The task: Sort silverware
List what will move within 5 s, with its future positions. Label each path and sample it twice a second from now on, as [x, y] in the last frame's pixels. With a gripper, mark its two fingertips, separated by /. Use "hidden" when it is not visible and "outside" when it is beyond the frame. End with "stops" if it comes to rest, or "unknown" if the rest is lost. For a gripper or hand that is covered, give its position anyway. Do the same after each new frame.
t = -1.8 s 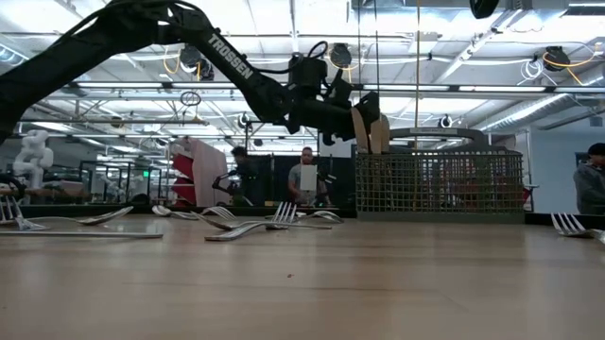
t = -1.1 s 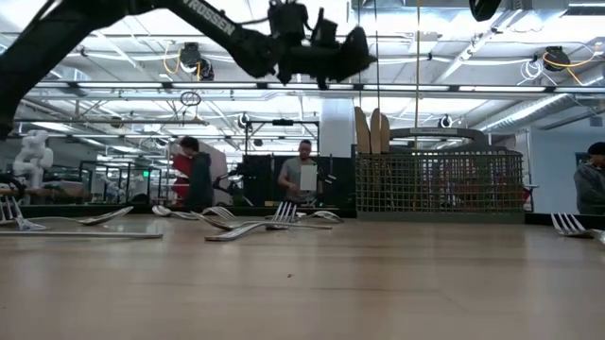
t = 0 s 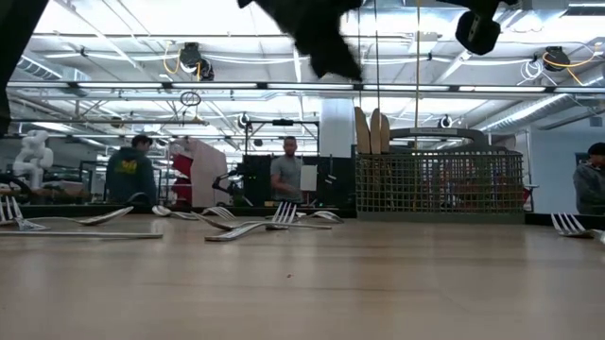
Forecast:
robot's left gripper: [361, 80]/[359, 71] [278, 116]/[274, 105] [227, 80]/[219, 63] [189, 43]/[171, 28] [222, 23]/[205, 3] outside outside outside outside outside outside
robot's right gripper: outside [421, 25]/[421, 25] [390, 21]/[390, 21] [388, 37]/[388, 37] outside outside outside outside outside outside outside

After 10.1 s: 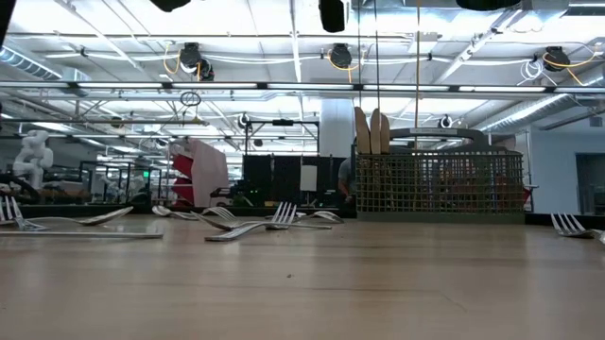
silver table knife: hidden hidden hidden [405, 3] [364, 28] [348, 50] [362, 86] [365, 110] [372, 163] [379, 165] [379, 165]
robot's left gripper: outside outside outside outside [366, 24]/[369, 19] [344, 49]/[346, 47] [368, 94]/[370, 92] [367, 101]/[371, 98] [369, 94]/[376, 90] [379, 51]/[384, 42] [403, 25]/[405, 9]
robot's right gripper: outside outside outside outside outside outside/[444, 19] outside/[422, 19] outside/[425, 18] outside/[433, 16] outside/[444, 20] outside/[456, 20]

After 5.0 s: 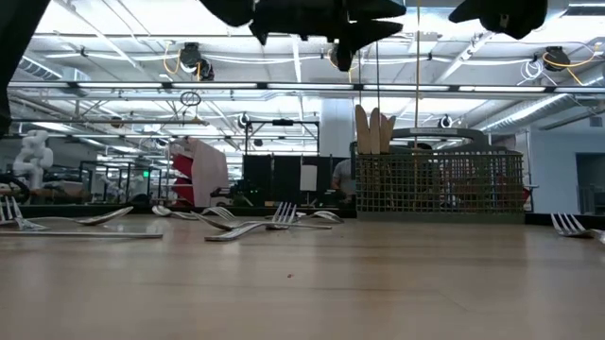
robot's left gripper: [403, 25]/[405, 9] [338, 101]/[344, 81] [256, 159]/[252, 151] [248, 201]/[244, 199] [263, 197]/[259, 195] [253, 217]/[253, 216] [254, 215]/[272, 208] [246, 213]/[262, 205] [258, 206]/[275, 197] [268, 191]/[285, 184] [246, 203]/[251, 200]
robot's right gripper: outside/[456, 20] outside/[464, 18] outside/[465, 23] [499, 71]/[505, 90] [504, 99]/[517, 119] [534, 101]/[540, 121] [546, 105]/[547, 123] [556, 106]/[551, 122] [580, 114]/[569, 123] [569, 113]/[559, 119] [547, 98]/[543, 110]

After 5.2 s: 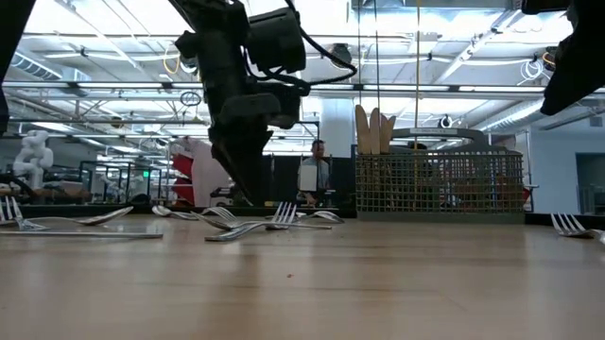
silver spoon: [264, 224] [264, 224] [264, 223] [264, 201] [290, 105] [407, 47] [413, 65] [420, 73] [428, 39] [430, 2] [364, 43]
robot's left gripper: [253, 202]/[257, 200] [255, 218]/[258, 218] [247, 240]/[248, 241] [249, 214]/[249, 214] [332, 81]/[333, 80] [415, 46]/[414, 45] [436, 48]/[435, 47] [415, 78]/[414, 77] [433, 30]/[432, 29] outside [358, 49]/[359, 50]
robot's right gripper: [546, 98]/[544, 111] [544, 94]/[545, 109] [542, 90]/[544, 107] [542, 89]/[545, 107] [560, 89]/[560, 107] [595, 60]/[593, 87] [597, 52]/[597, 81] [588, 48]/[589, 78] [574, 56]/[576, 83] stops

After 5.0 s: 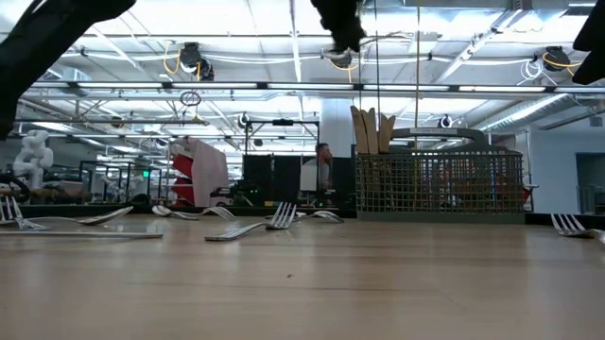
silver spoon: [364, 43] [378, 58] [389, 73] [396, 89] [396, 106] [396, 122] [414, 165] [419, 175] stops
robot's left gripper: [358, 49]/[359, 50] [366, 76]/[365, 77] [390, 66]/[388, 68] [399, 84]/[397, 86] [406, 104]/[404, 105] [395, 116]/[393, 117] [402, 111]/[396, 116] [412, 77]/[404, 87] outside outside outside
robot's right gripper: [575, 53]/[576, 80] [574, 43]/[578, 74] outside outside outside outside outside outside outside [526, 12]/[522, 46] [513, 22]/[506, 50]

